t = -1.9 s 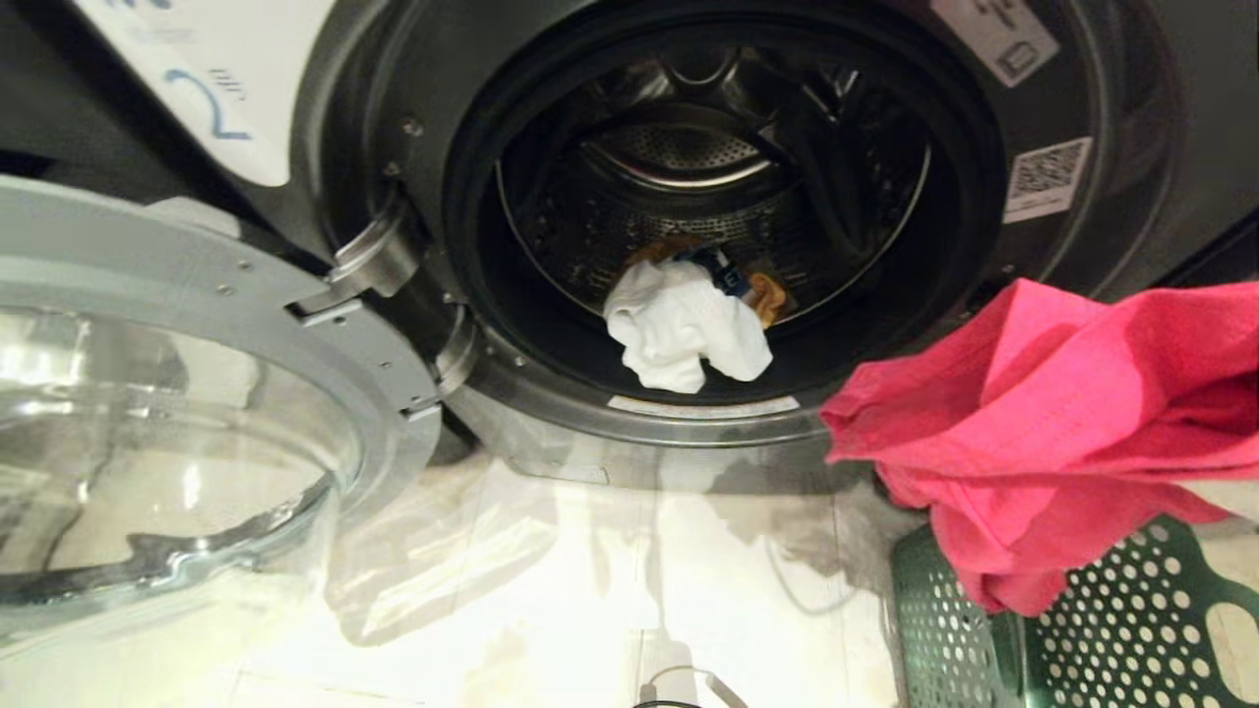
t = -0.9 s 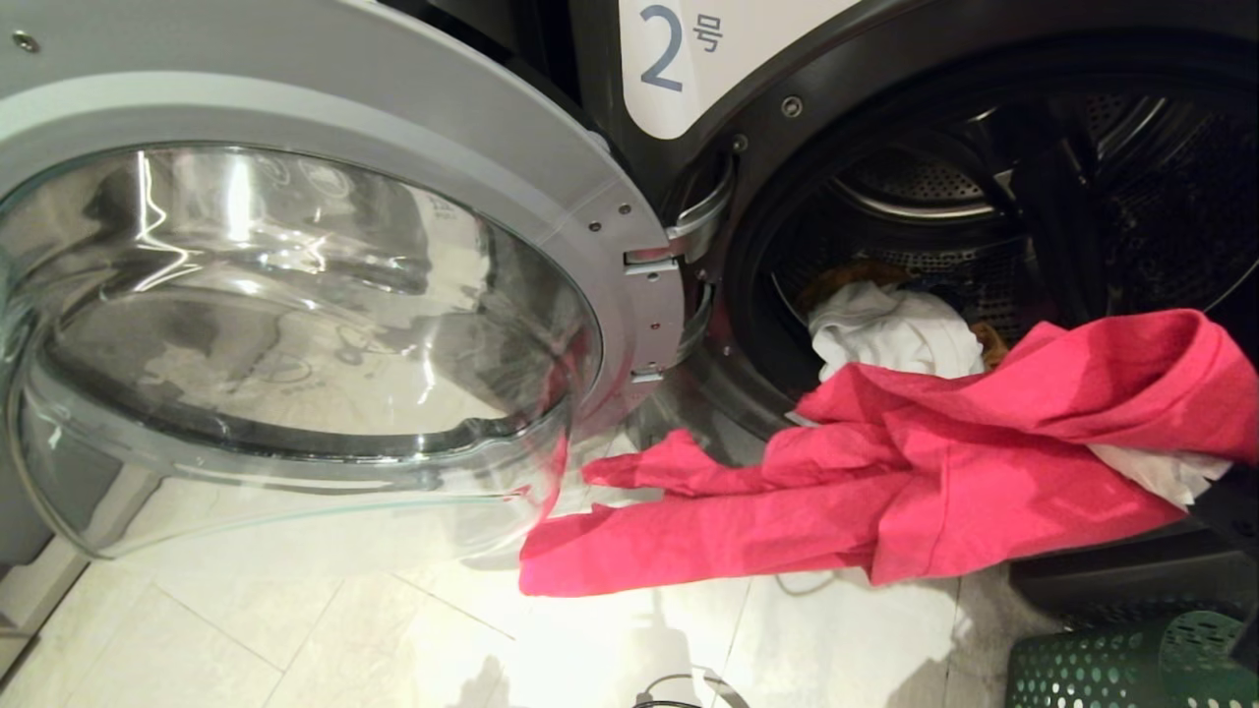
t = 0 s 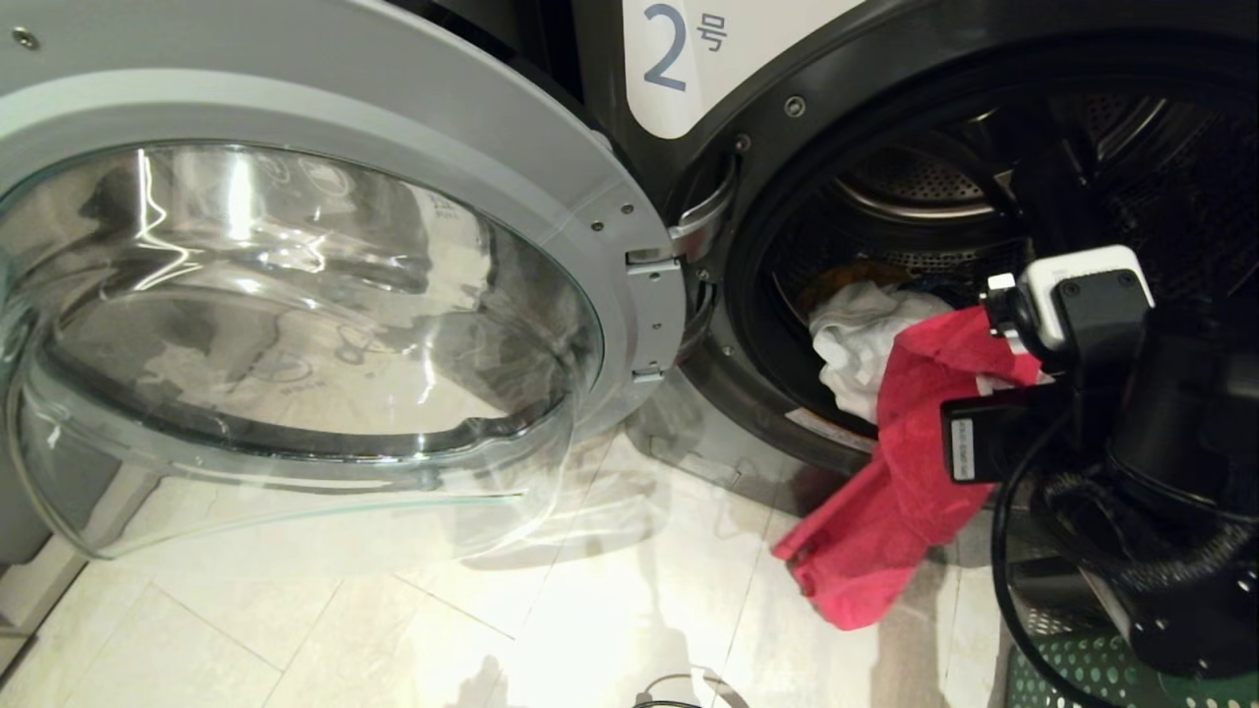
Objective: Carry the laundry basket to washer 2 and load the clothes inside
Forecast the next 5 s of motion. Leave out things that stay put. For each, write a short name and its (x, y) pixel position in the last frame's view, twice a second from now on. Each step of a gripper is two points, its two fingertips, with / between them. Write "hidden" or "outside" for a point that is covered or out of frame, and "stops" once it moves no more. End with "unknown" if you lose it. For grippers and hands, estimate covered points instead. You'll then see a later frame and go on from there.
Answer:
red garment: (917, 452) (832, 419) (838, 420) stops
robot's right gripper: (996, 373)/(1010, 371) (983, 287)/(995, 287) (975, 256)/(985, 256) (959, 187)/(968, 186) (990, 74)/(1001, 72) (966, 109)/(976, 108) (915, 160)/(969, 150) (888, 220)/(970, 201) (893, 306)/(1002, 282) (921, 466)/(1047, 458) (895, 564)/(1019, 589)

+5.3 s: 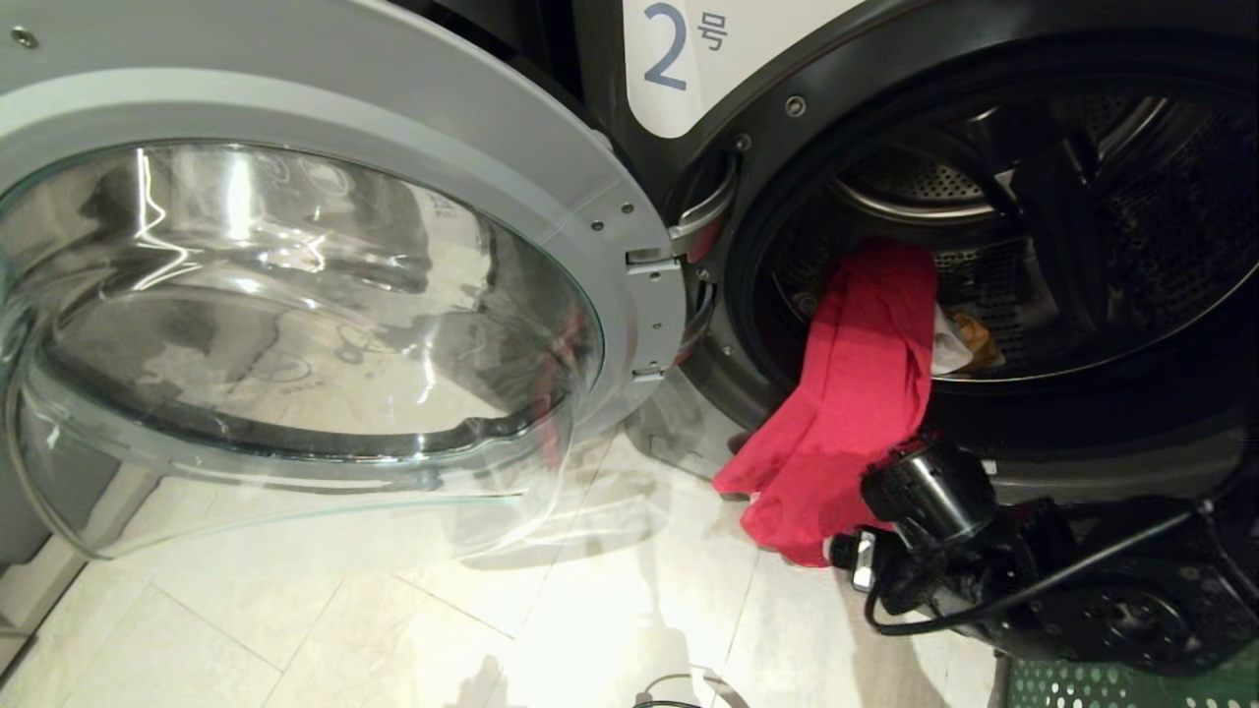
red garment: (842, 411) (842, 411) (842, 411) (842, 411) (842, 404) (840, 400) (840, 394) (846, 391) (853, 388) (860, 381) (857, 319)
round glass washer door: (299, 315) (299, 315) (299, 315) (299, 315) (299, 315) (303, 309) (308, 297) (309, 292) stops
robot's right gripper: (832, 541)/(939, 571) (785, 512)/(879, 541) (774, 514)/(862, 534) (787, 496)/(870, 514) (775, 486)/(853, 495) (778, 477)/(852, 481) (789, 460)/(863, 467) (799, 459)/(863, 466) (854, 477)/(860, 478) (865, 481)/(871, 482) (881, 410)/(889, 411)

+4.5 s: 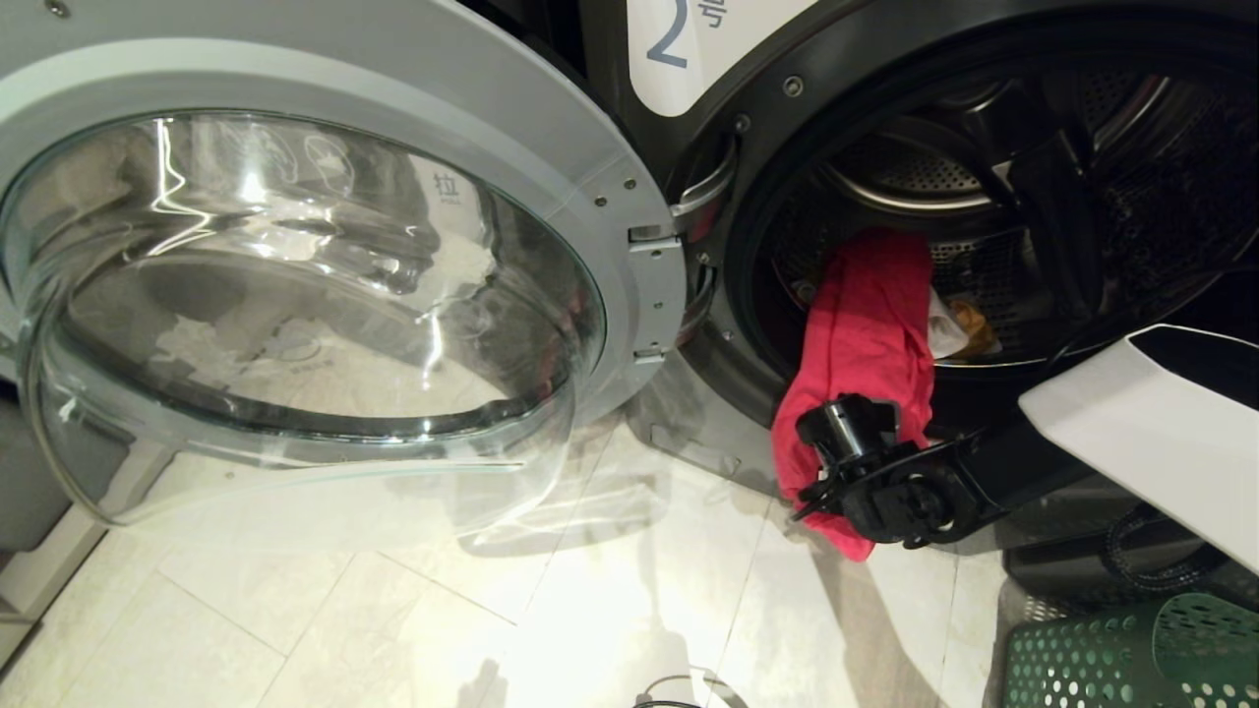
red garment: (860, 385) (858, 323) (856, 261) (854, 203) (857, 216) (855, 239) (859, 258) stops
robot's right gripper: (865, 482)/(871, 483) (880, 418)/(887, 419) (905, 249)/(912, 249) (917, 128)/(925, 125) (919, 180)/(926, 178) (896, 237)/(953, 226) (937, 281)/(1024, 280) (937, 309)/(1054, 299) (1082, 419)/(1164, 400) (1196, 614)/(1201, 612) outside

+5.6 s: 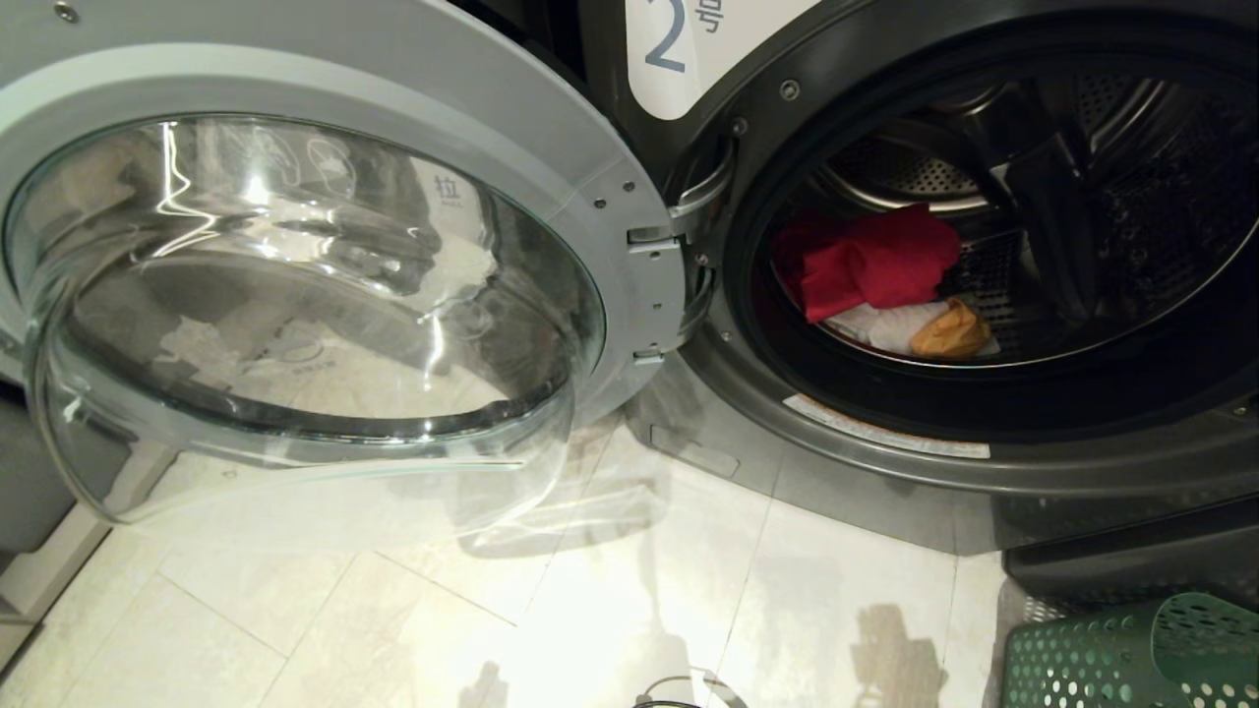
red garment: (868, 262) (868, 262) (868, 262) (857, 278) (837, 314) (821, 347) (808, 380) (801, 406) (763, 414) (635, 410) (553, 415)
round glass washer door: (313, 287) (313, 287) (313, 287) (333, 300) (372, 323) (404, 351) (433, 380) (451, 404) (410, 428) (229, 491) (107, 548)

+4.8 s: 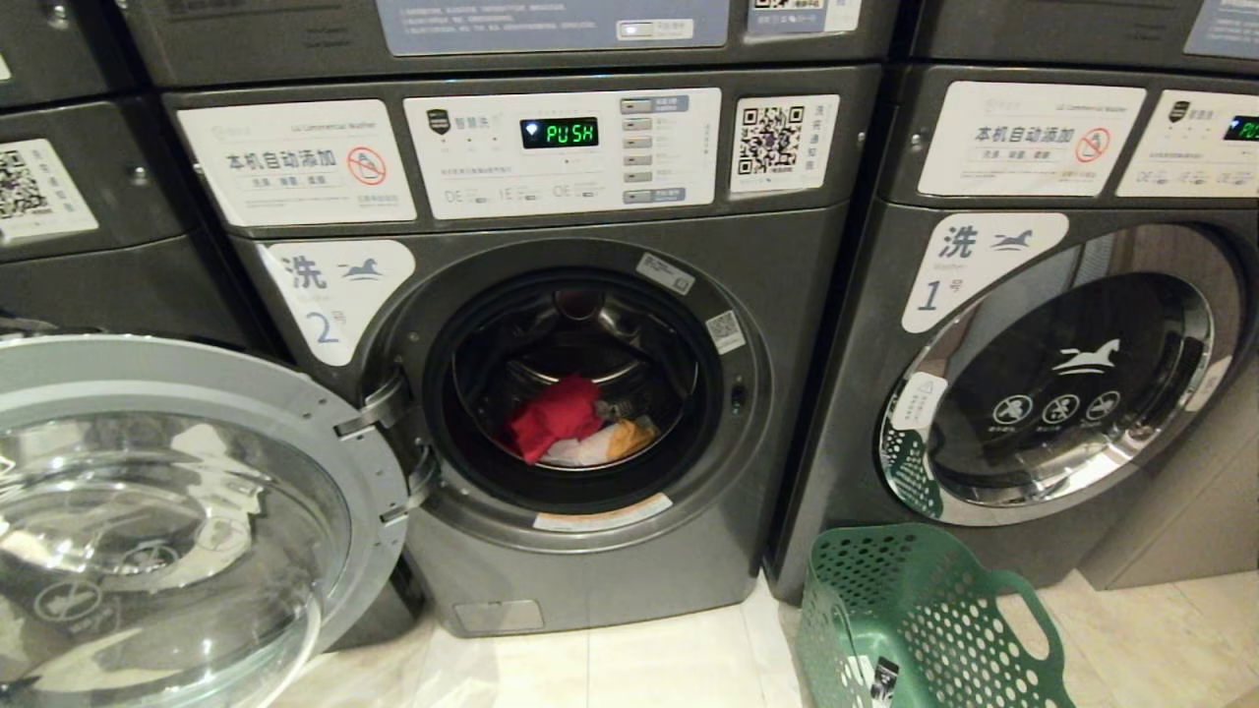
red garment: (555, 415) (552, 413) (565, 382) stops
round glass washer door: (110, 547) (107, 544) (169, 476) (198, 447) (193, 453) (190, 459) (187, 462) (187, 462) (187, 462) (187, 462) (191, 475)
robot's left gripper: outside outside outside outside outside outside outside (4, 206)/(8, 205) (54, 291)/(58, 290) (53, 327)/(57, 326) (31, 264)/(35, 263)

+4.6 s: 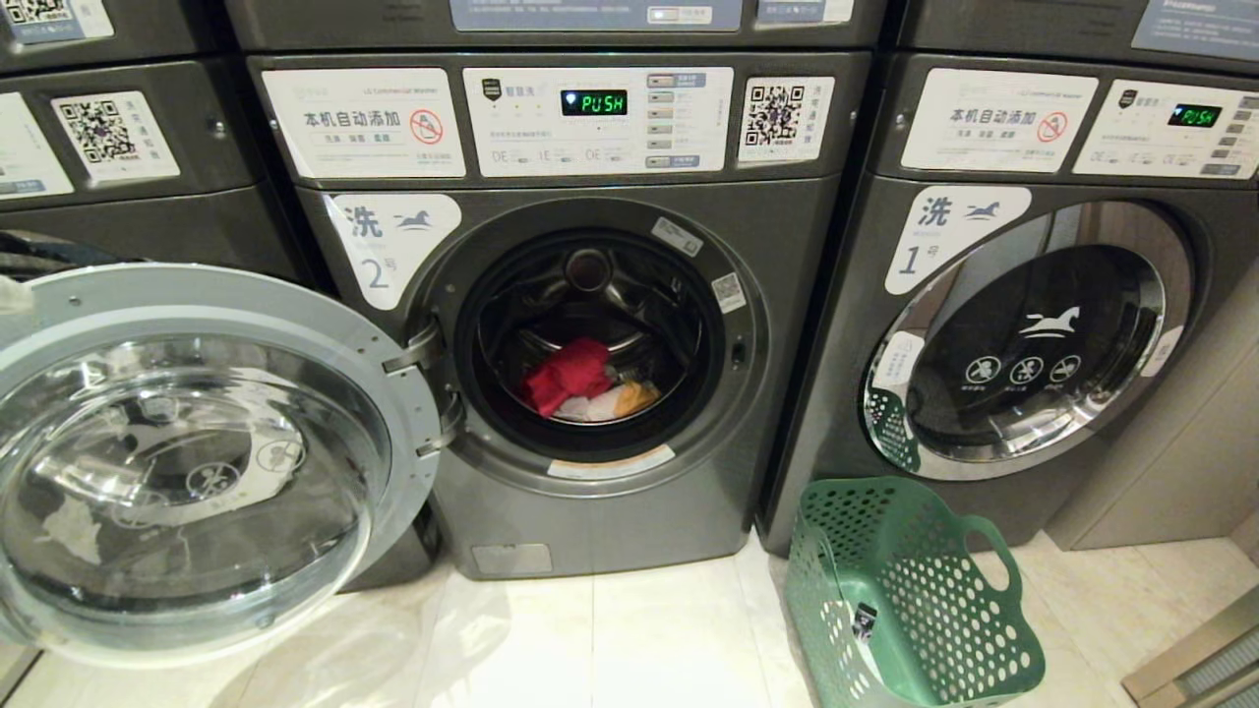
round glass washer door: (187, 462) (192, 478) (198, 494) (202, 508) (194, 489) (193, 495) (233, 532) (338, 517) (528, 435) (584, 378) (586, 359)
robot's left gripper: (47, 309)/(50, 307) (44, 279)/(47, 279) (92, 351)/(95, 350) (122, 371)/(125, 370) (71, 241)/(75, 240) (96, 334)/(100, 334) (103, 400)/(106, 399) (187, 436)/(191, 434) (472, 367)/(475, 366) (517, 216)/(520, 215) (391, 146)/(395, 145)
robot's right gripper: outside outside outside outside outside outside outside outside outside outside (962, 432)/(964, 430)

